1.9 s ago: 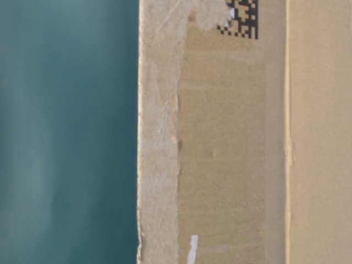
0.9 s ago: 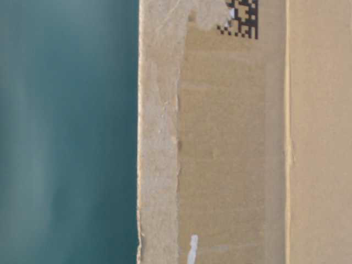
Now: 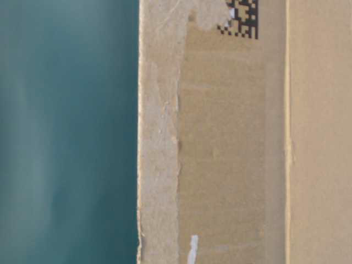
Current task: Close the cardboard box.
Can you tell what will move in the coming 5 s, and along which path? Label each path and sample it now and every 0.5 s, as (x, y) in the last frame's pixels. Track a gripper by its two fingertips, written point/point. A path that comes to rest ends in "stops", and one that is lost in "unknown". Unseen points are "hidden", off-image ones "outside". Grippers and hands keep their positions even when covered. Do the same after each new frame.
left gripper: outside outside (190, 222)/(190, 222) (197, 195)/(197, 195) (203, 170)/(203, 170) (208, 146)/(210, 147) (213, 122)/(216, 124) (216, 112)/(219, 114) stops
right gripper: outside (179, 47)/(179, 47) (190, 74)/(190, 74) (212, 78)/(212, 78) (225, 80)/(225, 80) (225, 80)/(225, 80) (225, 80)/(225, 80) (189, 78)/(189, 78) (196, 65)/(196, 65) outside outside

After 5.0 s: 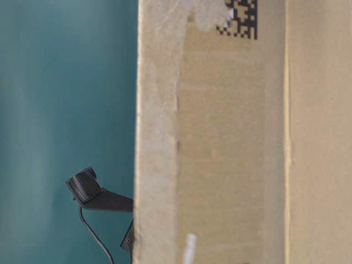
cardboard box: (247, 132) (270, 135) (273, 138) (267, 138) (266, 139) (266, 139) (261, 139) (258, 139) (268, 137) (285, 135) (287, 135)
left gripper: (216, 113)/(219, 115) (215, 112)/(220, 115) (206, 112)/(212, 115) (154, 110)/(160, 114) (142, 129)/(147, 132) (173, 145)/(175, 147) (172, 145)/(174, 148) (160, 142)/(162, 145) (179, 154)/(181, 158) (222, 168)/(225, 173) (229, 171)/(232, 176)
right gripper: outside (214, 50)/(221, 47) (246, 61)/(253, 58) (245, 63)/(253, 60) (245, 64)/(252, 61) (245, 64)/(252, 61) (245, 64)/(252, 61) (244, 65)/(252, 62) (243, 66)/(250, 63) (242, 67)/(249, 64) (235, 71)/(242, 68)

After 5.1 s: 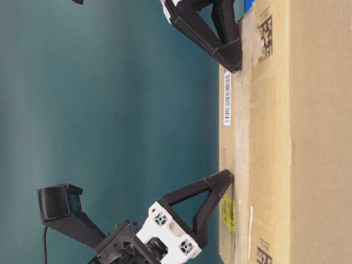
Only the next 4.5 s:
left gripper: (229, 171)/(233, 176) (227, 200)/(232, 205) (225, 230)/(231, 234) (227, 248)/(233, 251) (234, 248)/(240, 251) stops

